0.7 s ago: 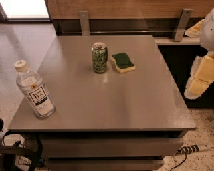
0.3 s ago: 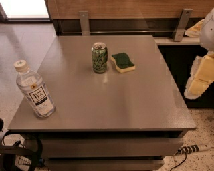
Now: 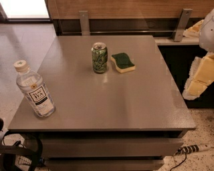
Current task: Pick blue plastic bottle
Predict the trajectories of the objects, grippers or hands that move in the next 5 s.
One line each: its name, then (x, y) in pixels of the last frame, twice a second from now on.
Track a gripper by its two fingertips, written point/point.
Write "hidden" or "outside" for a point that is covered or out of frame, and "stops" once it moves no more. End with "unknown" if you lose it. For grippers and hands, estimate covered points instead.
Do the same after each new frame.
clear plastic tea bottle: (36, 92) (36, 92) (36, 92) (36, 92) (36, 92) (36, 92) (36, 92) (36, 92) (36, 92) (36, 92) (31, 93)
robot gripper: (186, 98)/(184, 33) (174, 103)/(170, 41) (154, 109)/(149, 49) (130, 117)/(124, 58) (106, 124)/(100, 61) (100, 121)/(99, 62) (87, 118)/(91, 63) (70, 115)/(80, 65) (55, 117)/(70, 67) (41, 119)/(57, 70) (27, 113)/(41, 76)

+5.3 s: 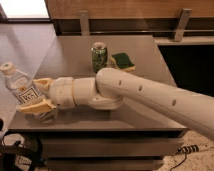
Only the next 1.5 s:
clear plastic tea bottle: (26, 93) (24, 90) (22, 88) (21, 86)
robot gripper: (18, 108)/(31, 81) (16, 106)/(29, 79) (15, 103)/(27, 76) (14, 101)/(26, 74)

